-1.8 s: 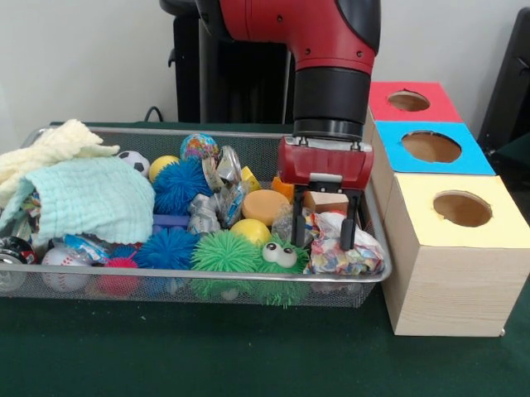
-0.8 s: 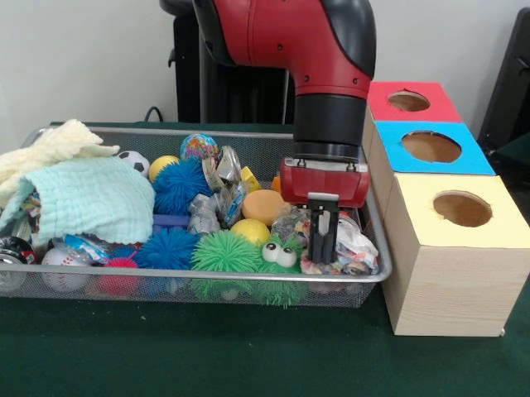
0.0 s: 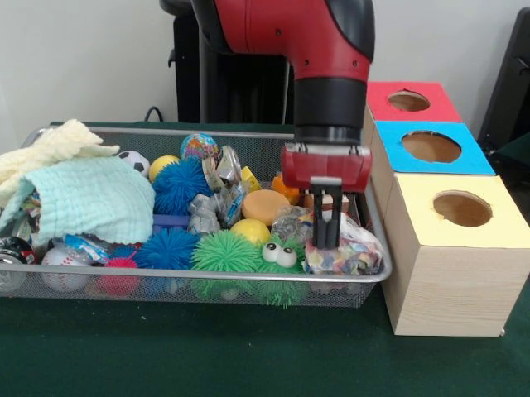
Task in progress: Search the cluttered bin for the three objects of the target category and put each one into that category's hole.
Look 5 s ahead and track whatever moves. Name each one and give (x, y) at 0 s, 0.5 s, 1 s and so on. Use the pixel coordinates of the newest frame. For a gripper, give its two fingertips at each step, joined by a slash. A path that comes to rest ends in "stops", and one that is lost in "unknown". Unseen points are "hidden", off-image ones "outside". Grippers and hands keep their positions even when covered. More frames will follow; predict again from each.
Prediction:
gripper: (322, 250)/(322, 250) (279, 182)/(275, 181) (294, 173)/(259, 172) (305, 174)/(270, 173) (329, 190)/(295, 191) (349, 209)/(318, 211) (352, 220)/(322, 222) (352, 234)/(321, 236) (353, 237)/(321, 238) (350, 229)/(317, 230) (347, 215)/(311, 216)

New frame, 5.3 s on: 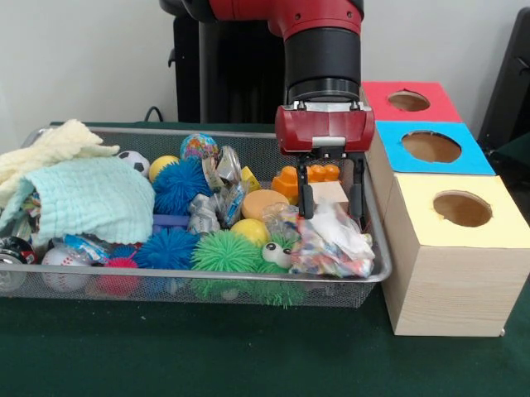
crumpled polka-dot paper: (332, 241) (321, 245) stops
gripper: (347, 215)/(310, 215) (345, 217)/(307, 217) (337, 224)/(298, 223) (323, 243)/(286, 242) (326, 251)/(291, 249) (324, 247)/(288, 244) (305, 246)/(295, 246) (294, 247)/(294, 247) (295, 248)/(295, 248) (298, 248)/(297, 247) (321, 247)/(286, 246)

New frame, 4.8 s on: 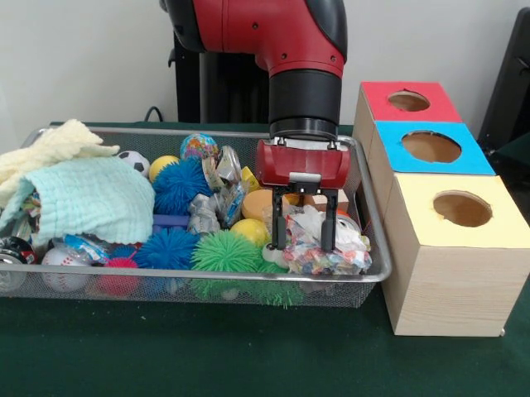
crumpled polka-dot paper: (325, 243) (325, 243) (325, 243) (333, 246) (337, 248) (336, 248) (332, 238) (263, 170) (230, 137) (244, 133) (257, 133)
gripper: (317, 248)/(283, 246) (323, 243)/(288, 241) (324, 242)/(288, 240) (340, 252)/(307, 252) (345, 261)/(314, 261) (329, 262)/(329, 262) (321, 252)/(321, 252) (252, 172)/(252, 172) (212, 138)/(212, 138) (236, 138)/(233, 139) (256, 141)/(231, 143)

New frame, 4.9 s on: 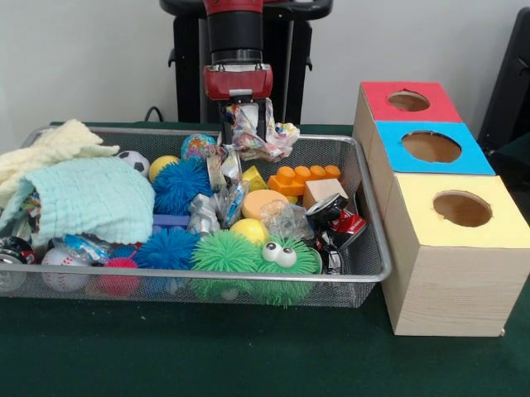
crumpled polka-dot paper: (258, 134) (255, 131) (233, 123) (221, 120) (217, 118) (215, 110) (212, 120) stops
gripper: (255, 141)/(230, 142) (252, 135)/(228, 138) (211, 125)/(211, 125) (201, 115)/(201, 115) (204, 103)/(177, 108) (182, 82)/(153, 87) (167, 68)/(137, 73) (167, 73)/(136, 79) (173, 93)/(140, 98) (127, 116)/(89, 119) (61, 135)/(18, 133)

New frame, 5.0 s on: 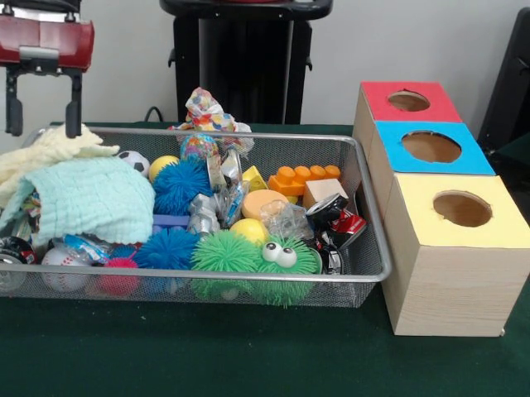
mint green cloth: (85, 199) (85, 199) (85, 199) (85, 196) (88, 197) (88, 197) (113, 183) (179, 176) (243, 170) (275, 157) (298, 143)
cream cloth: (48, 156) (48, 156) (48, 156) (46, 156) (46, 157) (46, 157) (60, 150) (103, 152) (150, 152) (181, 147) (206, 142)
long orange toy brick: hidden hidden hidden hidden hidden hidden (139, 195) (142, 192) (145, 186) (148, 181) (150, 178)
small crumpled polka-dot paper: hidden hidden hidden hidden hidden hidden hidden hidden (164, 199) (182, 187) (191, 179)
gripper: (64, 134)/(20, 133) (79, 178)/(39, 176) (127, 205)/(92, 206) (140, 217)/(110, 220) (138, 224)/(123, 226) (131, 225)/(131, 225) (155, 192)/(155, 192) (239, 160)/(239, 160) (294, 143)/(294, 143) (324, 127)/(324, 127) (336, 111)/(336, 111)

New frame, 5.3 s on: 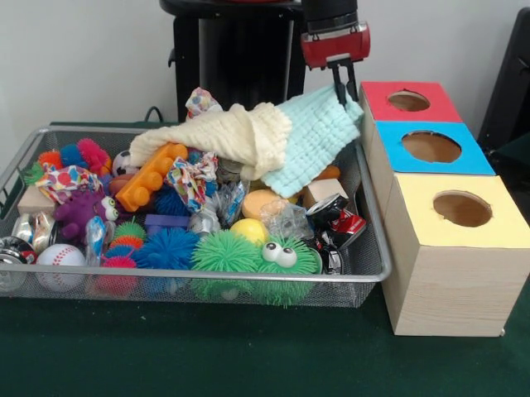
mint green cloth: (309, 137) (320, 128) (331, 126) (335, 125) (330, 128) (324, 132) stops
cream cloth: (220, 141) (232, 134) (244, 135) (248, 135) (246, 136) (241, 136) stops
gripper: (346, 103)/(346, 103) (356, 89)/(356, 89) (385, 74)/(372, 77) (396, 69)/(370, 75) (375, 64)/(350, 72) (317, 68)/(293, 75) (284, 73)/(259, 79) (263, 84)/(237, 89) (238, 94)/(211, 99) (198, 108)/(169, 111) (172, 120)/(142, 122)

